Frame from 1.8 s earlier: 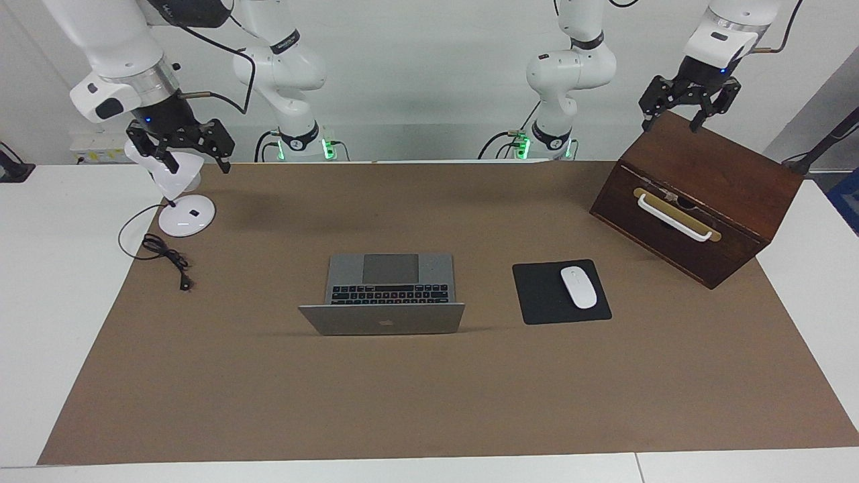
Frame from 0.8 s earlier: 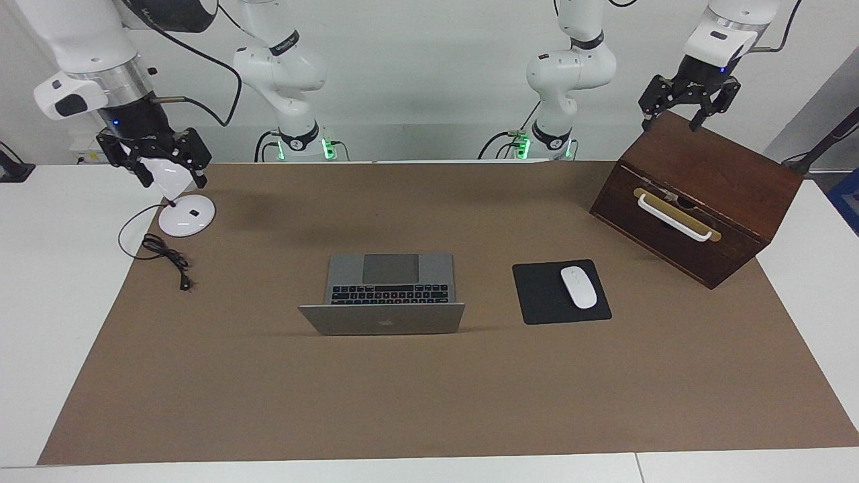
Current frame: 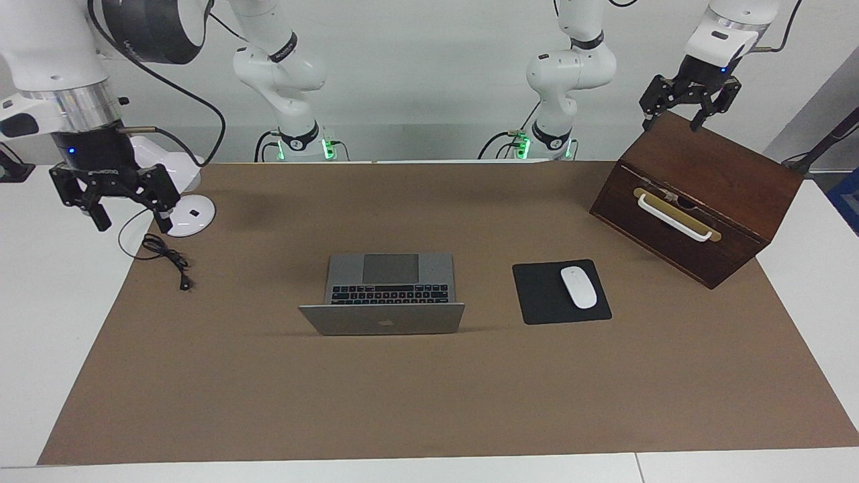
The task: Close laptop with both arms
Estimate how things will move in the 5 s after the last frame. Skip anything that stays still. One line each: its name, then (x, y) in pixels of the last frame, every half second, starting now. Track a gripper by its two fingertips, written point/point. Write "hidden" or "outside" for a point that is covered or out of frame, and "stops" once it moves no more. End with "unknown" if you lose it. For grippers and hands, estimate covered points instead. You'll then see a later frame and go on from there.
robot's left gripper: (650, 127)/(694, 127) (650, 127)/(694, 127) (645, 130)/(686, 127) (650, 135)/(654, 134) (640, 146)/(641, 146) (584, 173)/(584, 173) (542, 198)/(542, 198) (500, 223)/(500, 223) (466, 252)/(467, 252) (450, 268)/(451, 268) (445, 269)/(446, 269)
robot's right gripper: (107, 228)/(164, 230) (93, 277)/(154, 278) (125, 322)/(185, 319) (238, 345)/(254, 343) (315, 349)/(315, 348) (361, 339)/(361, 339) (354, 328)/(355, 328) (346, 340)/(347, 340) (394, 335)/(394, 335) (392, 341)/(393, 341) (375, 339)/(375, 339)

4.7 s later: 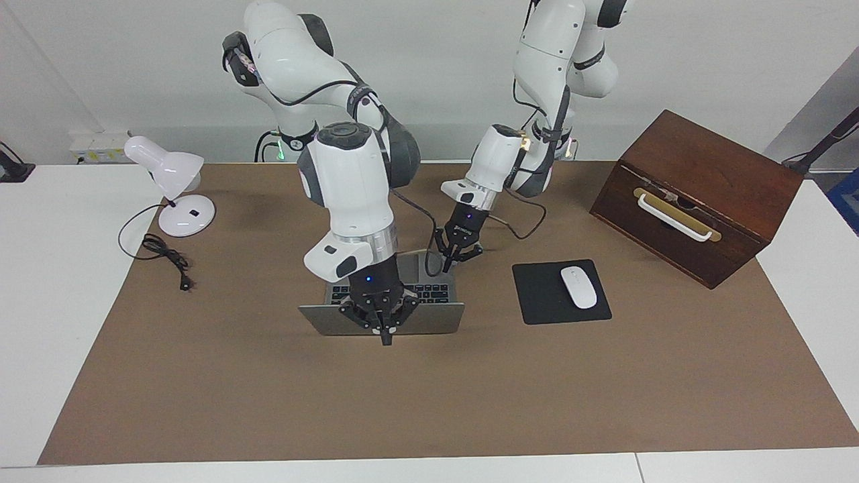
robot's right gripper: (386, 342)/(386, 342) (370, 335)/(370, 335) (354, 329)/(355, 329) (362, 319)/(362, 319) (380, 300)/(381, 300) (385, 288)/(386, 288) (379, 272)/(379, 272) (374, 265)/(374, 265) (374, 271)/(375, 271) (374, 277)/(375, 277) (377, 281)/(378, 281)

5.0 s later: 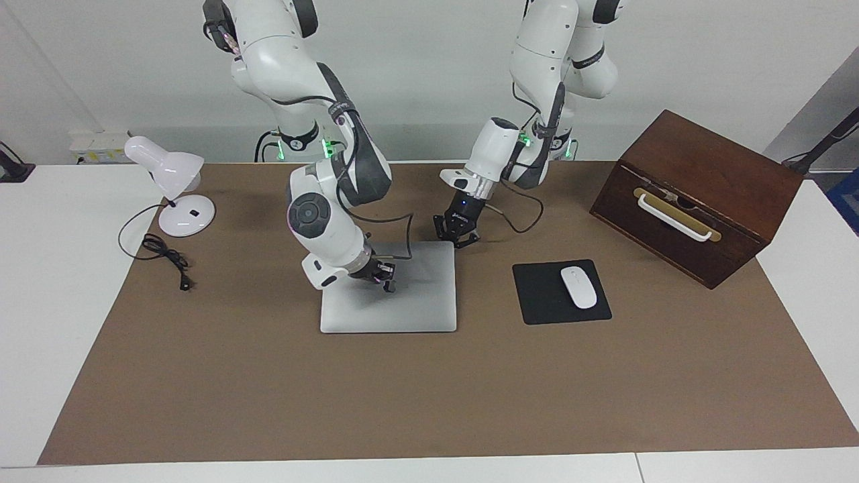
robot's left gripper: (443, 259)/(443, 259) (443, 259)/(443, 259) (443, 259)/(443, 260) (443, 259)/(443, 260) (444, 260)/(444, 261) (459, 268)/(459, 268) (482, 255)/(482, 255) (497, 231)/(498, 231) (533, 215)/(533, 215) (582, 197)/(596, 199) (618, 190)/(656, 192)
robot's right gripper: (378, 281)/(378, 281) (378, 282)/(378, 283) (378, 284)/(379, 284) (378, 285)/(379, 286) (365, 298)/(366, 298) (268, 334)/(291, 332) (168, 318)/(225, 314) (147, 255)/(201, 252) (158, 208)/(208, 206) (172, 202)/(222, 201) (185, 197)/(237, 194)

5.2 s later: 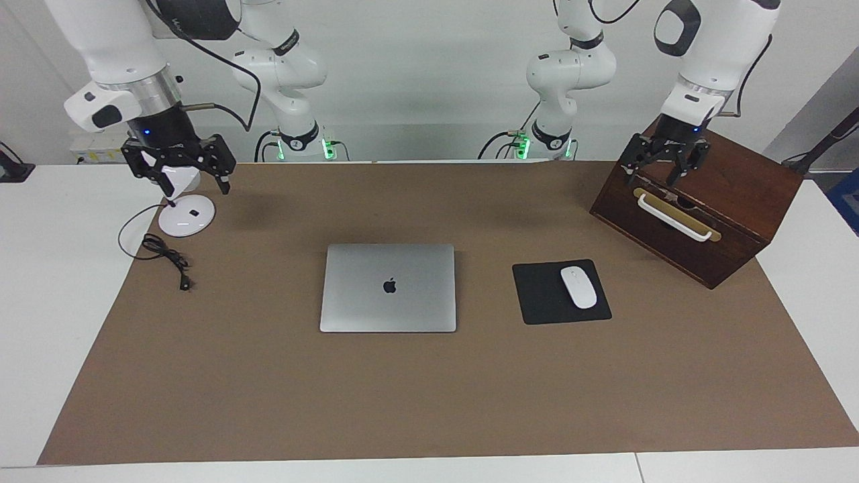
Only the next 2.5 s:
robot's left gripper: (630, 182)/(670, 183) (663, 158)/(705, 159) (662, 170)/(705, 171) (643, 178)/(688, 180) stops

